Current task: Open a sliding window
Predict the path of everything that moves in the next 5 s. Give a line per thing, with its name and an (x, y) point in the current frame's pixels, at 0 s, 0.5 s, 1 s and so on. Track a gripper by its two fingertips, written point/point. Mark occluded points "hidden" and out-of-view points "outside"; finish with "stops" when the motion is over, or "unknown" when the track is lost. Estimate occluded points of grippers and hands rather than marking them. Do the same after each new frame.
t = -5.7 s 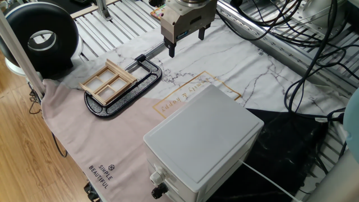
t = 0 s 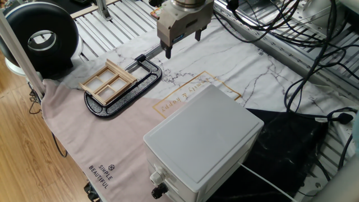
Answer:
gripper: (183, 48)/(184, 47) (177, 54)/(179, 53) (170, 60)/(171, 59) (171, 65)/(173, 63) (166, 71)/(168, 70) (152, 71)/(158, 68) (138, 75)/(150, 70) (120, 73)/(132, 68) (111, 70)/(125, 62) (117, 71)/(132, 64) (120, 82)/(136, 79)

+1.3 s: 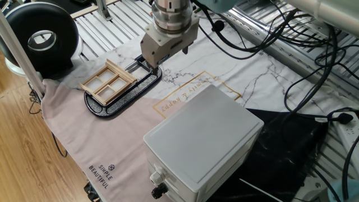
gripper: (170, 62)/(172, 61) (171, 66)/(172, 65) (161, 73)/(163, 72) (149, 71)/(155, 68) (132, 75)/(144, 69) (112, 73)/(128, 65) (112, 69)/(126, 61) (126, 75)/(136, 72) (119, 83)/(135, 79) (116, 85)/(131, 81) (90, 92)/(107, 87)

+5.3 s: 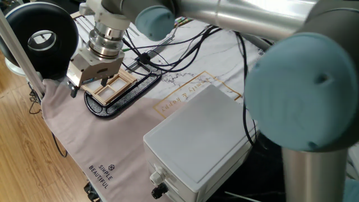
wooden sliding window sash: (107, 93) (107, 93) (107, 93) (107, 93) (107, 93) (107, 93) (107, 93) (107, 93) (110, 90) (114, 88) (117, 85)
gripper: (80, 92)/(98, 87) (84, 91)/(101, 85) (87, 97)/(104, 91) (87, 98)/(104, 93) (89, 96)/(105, 91) (87, 96)/(109, 88) (88, 97)/(110, 89) (90, 98)/(112, 89) (94, 96)/(116, 86) (100, 94)/(121, 83) (107, 91)/(123, 80)

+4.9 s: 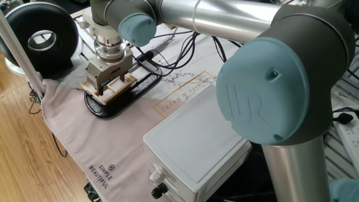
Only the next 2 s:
gripper: (104, 93)/(124, 80) (102, 91)/(118, 82) (95, 84)/(113, 77) (97, 75)/(114, 67) (100, 73)/(116, 64)

